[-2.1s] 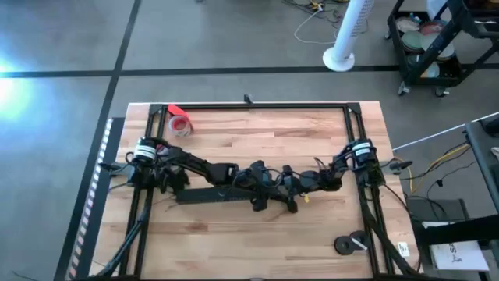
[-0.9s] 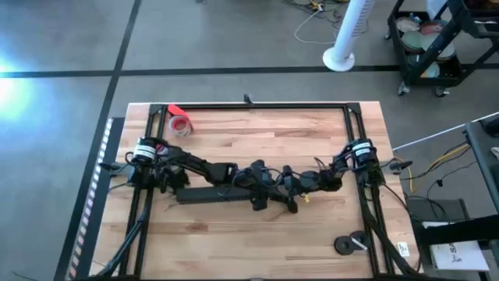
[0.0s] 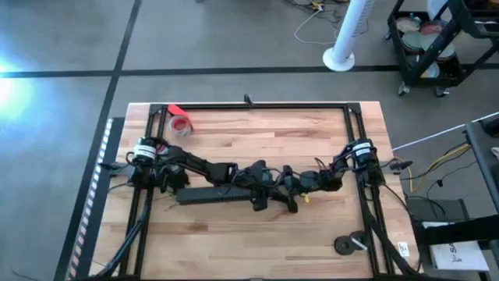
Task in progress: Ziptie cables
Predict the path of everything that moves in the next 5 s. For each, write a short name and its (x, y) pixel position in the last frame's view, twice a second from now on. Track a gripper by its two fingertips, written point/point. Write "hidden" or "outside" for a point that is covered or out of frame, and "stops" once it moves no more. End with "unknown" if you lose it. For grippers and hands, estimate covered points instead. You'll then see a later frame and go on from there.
black cable duct with wires: (228, 194) (228, 194) (228, 194) (228, 195) (228, 195) (232, 197) (236, 199) (242, 197) (249, 188) (254, 185) (254, 189)
left gripper: (278, 187)/(278, 190) (279, 183)/(279, 192) (263, 177)/(263, 186) (248, 174)/(248, 184) (243, 181)/(242, 191) (248, 187)/(247, 196) (254, 193)/(253, 201) (260, 193)/(259, 200) (269, 185)/(269, 191) (268, 175)/(268, 183) (253, 164)/(253, 175)
right gripper: (267, 193)/(268, 195) (267, 190)/(269, 198) (283, 178)/(285, 193) (298, 168)/(299, 186) (303, 161)/(303, 177) (303, 164)/(303, 179) (303, 166)/(304, 181) (305, 168)/(305, 182) (309, 169)/(308, 181) (314, 164)/(311, 175) (319, 151)/(316, 161)

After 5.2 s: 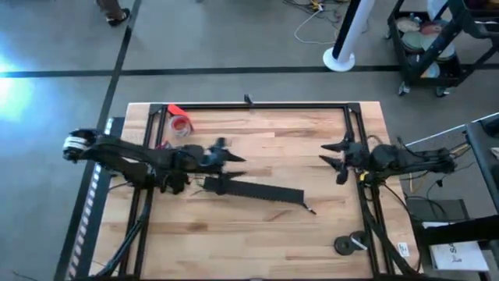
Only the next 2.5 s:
left gripper: (246, 160)/(246, 173) (219, 161)/(219, 167) (201, 161)/(201, 163) (199, 161)/(199, 162) (201, 163)/(201, 165) (203, 165)/(203, 166)
right gripper: (320, 146)/(318, 156) (318, 155)/(317, 160) (316, 161)/(316, 163) stops

